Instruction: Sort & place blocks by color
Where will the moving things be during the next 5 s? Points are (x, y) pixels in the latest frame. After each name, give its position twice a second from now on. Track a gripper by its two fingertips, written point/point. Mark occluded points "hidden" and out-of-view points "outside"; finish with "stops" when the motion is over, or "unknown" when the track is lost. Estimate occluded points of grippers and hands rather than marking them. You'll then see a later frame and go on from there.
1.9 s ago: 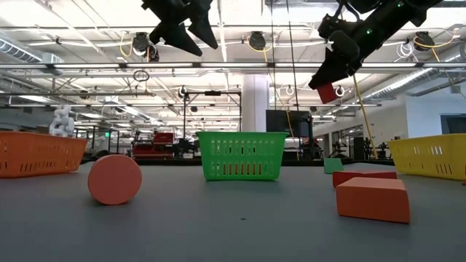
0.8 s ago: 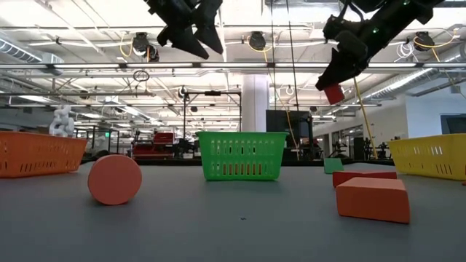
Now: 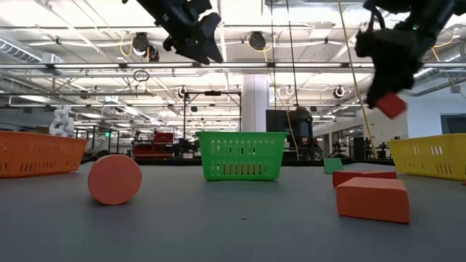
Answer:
red block: (390, 104) (428, 115) hidden hidden hidden hidden hidden hidden hidden hidden hidden
robot's left gripper: (210, 63)/(222, 61) (209, 66)/(220, 65) (209, 66)/(219, 65) (208, 62)/(218, 62) (190, 37)/(197, 34) (182, 42)/(192, 38) (181, 45)/(191, 42) stops
robot's right gripper: (371, 100)/(373, 104) (408, 111)/(413, 114) (406, 110)/(412, 114) (366, 118)/(369, 120) (341, 132)/(342, 130) (331, 139)/(337, 139) (327, 158)/(332, 158) (329, 162)/(329, 162) (326, 161)/(326, 161) (325, 139)/(317, 135) (330, 140)/(339, 146)

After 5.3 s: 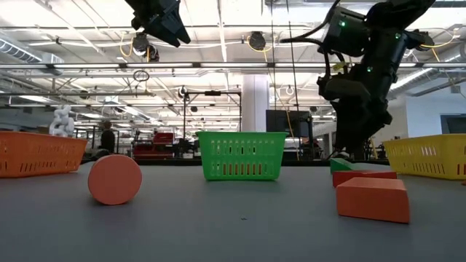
green wedge block: (342, 167) (342, 167) (337, 166) (284, 83) (264, 14) (261, 2) (257, 3) (253, 4) (252, 5) (251, 5) hidden
robot's left gripper: (181, 46)/(190, 43) (181, 46)/(190, 43) (181, 46)/(190, 43) (190, 37)/(198, 34) (221, 7)/outside (238, 11)/outside (246, 8)/outside (252, 3)/outside (257, 4)/outside (257, 1)/outside (256, 4)/outside
robot's right gripper: (338, 146)/(348, 149) (337, 163)/(346, 165) (336, 165)/(339, 166) (271, 57)/(271, 63) outside/(263, 1) outside outside outside outside stops

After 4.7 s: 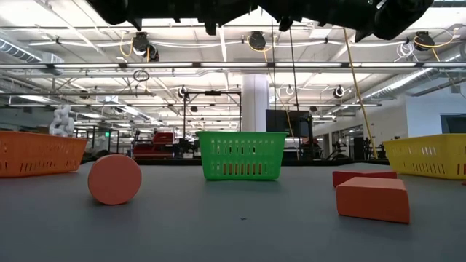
green wedge block: (251, 4) hidden hidden (173, 8) (129, 50) (84, 80) (49, 100) hidden hidden hidden hidden
robot's left gripper: (257, 1)/outside (255, 5)/outside (227, 3)/outside (179, 20)/(183, 16) (128, 62)/(133, 58) (43, 100)/(51, 101) (27, 104)/(34, 107) (14, 102)/(37, 110) outside/(8, 100) outside outside
robot's right gripper: outside outside outside/(247, 9) (248, 24)/(254, 28) (251, 31)/(258, 26) (251, 37)/(257, 33) stops

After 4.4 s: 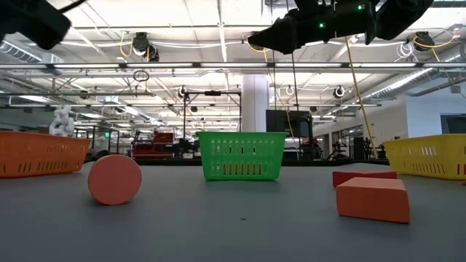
green block: hidden hidden hidden hidden hidden hidden hidden hidden hidden (4, 88) (25, 88)
robot's left gripper: outside outside outside outside outside outside outside outside outside outside (37, 79)/(43, 81)

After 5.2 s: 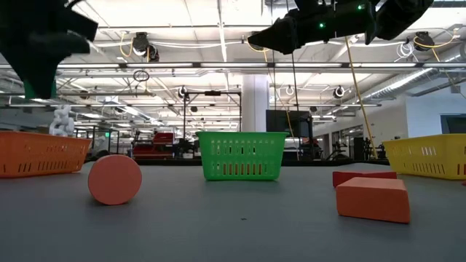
robot's left gripper: (37, 94)/(42, 97) (30, 109)/(48, 123) (159, 31)/(174, 32) (215, 43)/(224, 38) (239, 37)/(246, 30) (226, 39)/(231, 31) (171, 72)/(161, 62) (169, 37)/(143, 19) (171, 70)/(130, 66) (146, 122)/(88, 128) (150, 130)/(92, 139)
robot's right gripper: (251, 39)/(257, 35) (251, 39)/(257, 35) (251, 38)/(257, 34) (249, 36)/(256, 46) (251, 44)/(258, 57) (251, 43)/(257, 56) (258, 39)/(255, 57) (265, 33)/(259, 53) (289, 31)/(276, 54) (312, 15)/(292, 44) (313, 14)/(292, 44)

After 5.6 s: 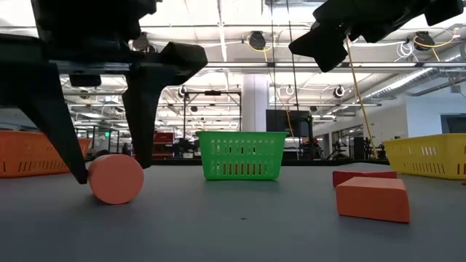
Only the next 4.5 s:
orange cylinder: (116, 179) (119, 176) (204, 98) (235, 120) (241, 148) hidden hidden hidden hidden hidden
robot's left gripper: (141, 165)/(83, 179) (127, 186)/(86, 195) (218, 90)/(203, 95) (239, 111)/(232, 115) (235, 108)/(222, 117) (213, 57)/(211, 52) (208, 23)/(209, 10) outside outside outside
robot's right gripper: (313, 16)/(293, 45) (314, 17)/(293, 46) (318, 13)/(296, 43) (323, 9)/(299, 41) (322, 10)/(298, 41) (309, 16)/(290, 39) (311, 15)/(290, 36) (293, 62)/(271, 78) (402, 115)/(327, 121) (420, 177)/(346, 166)

